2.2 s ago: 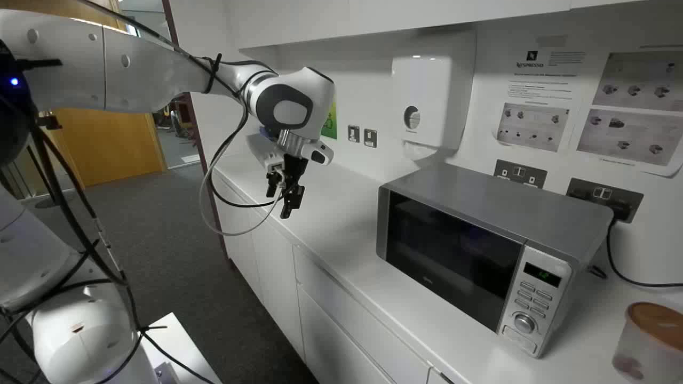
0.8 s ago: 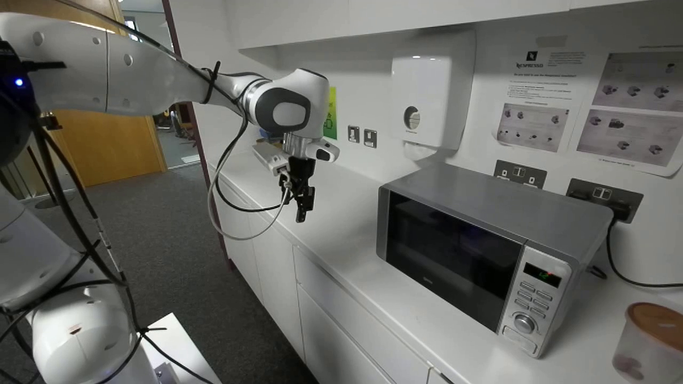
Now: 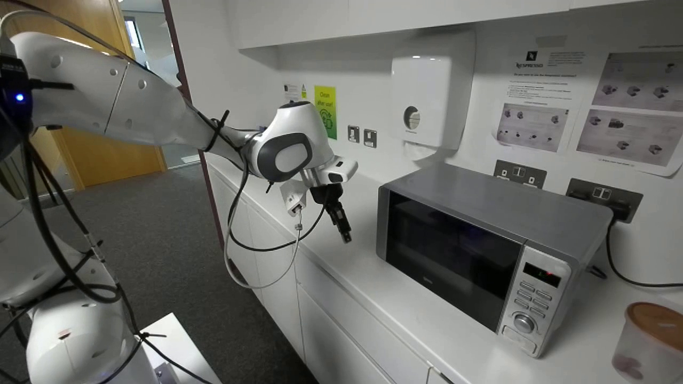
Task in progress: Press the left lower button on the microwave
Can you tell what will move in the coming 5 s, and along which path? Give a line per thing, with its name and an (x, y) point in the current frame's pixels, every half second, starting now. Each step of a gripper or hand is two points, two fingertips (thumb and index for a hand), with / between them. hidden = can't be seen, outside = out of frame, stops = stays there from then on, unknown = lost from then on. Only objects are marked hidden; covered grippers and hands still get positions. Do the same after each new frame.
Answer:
gripper: (349, 241)/(338, 224) (356, 231)/(352, 209) (354, 229)/(352, 205) (358, 226)/(356, 201) (356, 232)/(351, 202) (365, 239)/(360, 202) (401, 273)/(405, 225) (445, 291)/(451, 235) (445, 298)/(456, 248) (438, 293)/(451, 245) (440, 300)/(453, 252)

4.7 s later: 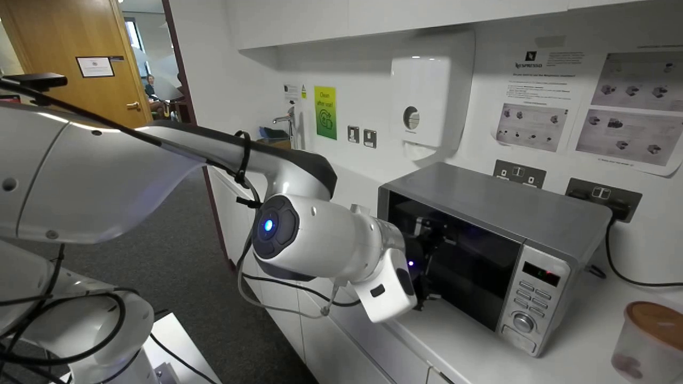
gripper: (438, 293)/(451, 245) (447, 309)/(462, 263) (477, 307)/(483, 289) (510, 303)/(510, 303) (518, 303)/(518, 303) (514, 309)/(514, 309) (517, 310)/(517, 310) (521, 308)/(521, 308) (516, 309)/(516, 309) (517, 302)/(517, 302) (526, 301)/(526, 301)

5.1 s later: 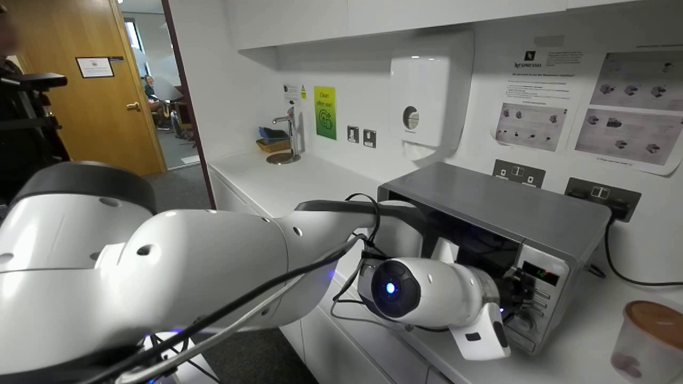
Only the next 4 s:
white cabinet door: (256, 22) (256, 22) (256, 22) (256, 22) (256, 22) (249, 22) (241, 21) (221, 22) (196, 23)
human hand: outside (122, 166)/(128, 166) (160, 134)/(168, 134) (200, 99)/(212, 100) (241, 64)/(255, 65) (239, 55)/(250, 57) (236, 45)/(246, 49) (226, 47)/(233, 48) (209, 49)/(216, 46)
gripper: (527, 302)/(527, 302) (525, 304)/(525, 304) (523, 304)/(523, 304) (521, 307)/(521, 307) (521, 307)/(521, 307) (522, 310)/(522, 310) (485, 312)/(485, 312) (430, 321)/(430, 321) (430, 369)/(431, 368)

